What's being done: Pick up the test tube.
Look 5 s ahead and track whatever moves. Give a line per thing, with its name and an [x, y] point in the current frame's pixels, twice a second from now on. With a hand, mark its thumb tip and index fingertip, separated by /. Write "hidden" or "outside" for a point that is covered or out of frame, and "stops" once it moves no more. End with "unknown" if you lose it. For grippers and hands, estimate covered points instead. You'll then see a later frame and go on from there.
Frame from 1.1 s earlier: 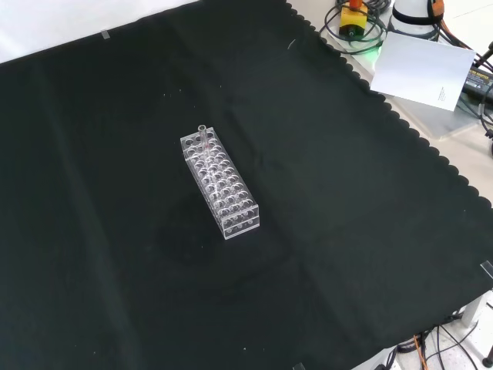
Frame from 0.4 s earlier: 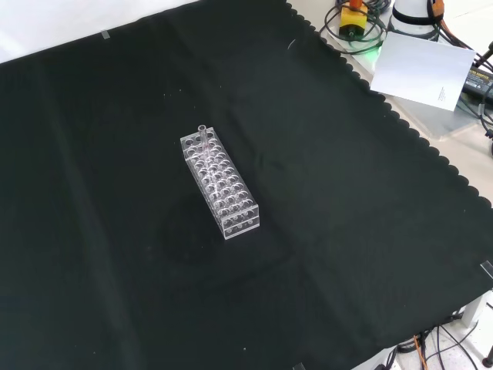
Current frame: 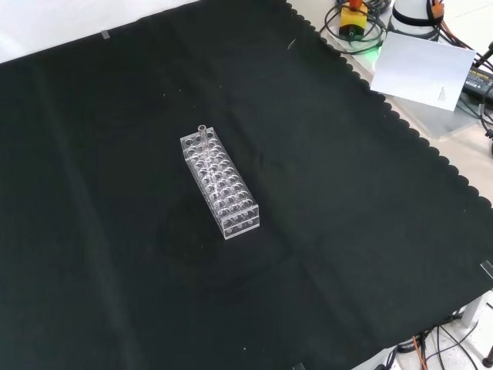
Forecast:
white robot hand: outside outside [252, 21]/[195, 17] [234, 53]/[180, 54] [219, 82]/[167, 88] [215, 100]/[167, 108] [220, 115]/[177, 126] [225, 126]/[187, 138] [227, 130]/[194, 141] [220, 134]/[194, 141] [214, 137]/[197, 141]

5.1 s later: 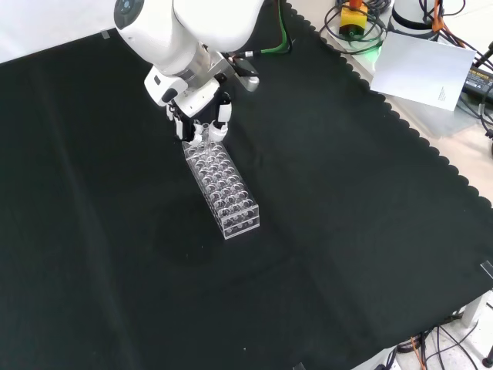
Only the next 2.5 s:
clear test tube: [207, 150] [206, 150] [206, 146] [205, 138] [204, 129] [202, 119]
white robot hand: [213, 137]/[197, 141] [211, 139]/[196, 141] [210, 134]/[195, 136] [211, 126]/[196, 128] [208, 116]/[194, 118] [207, 106]/[192, 109]

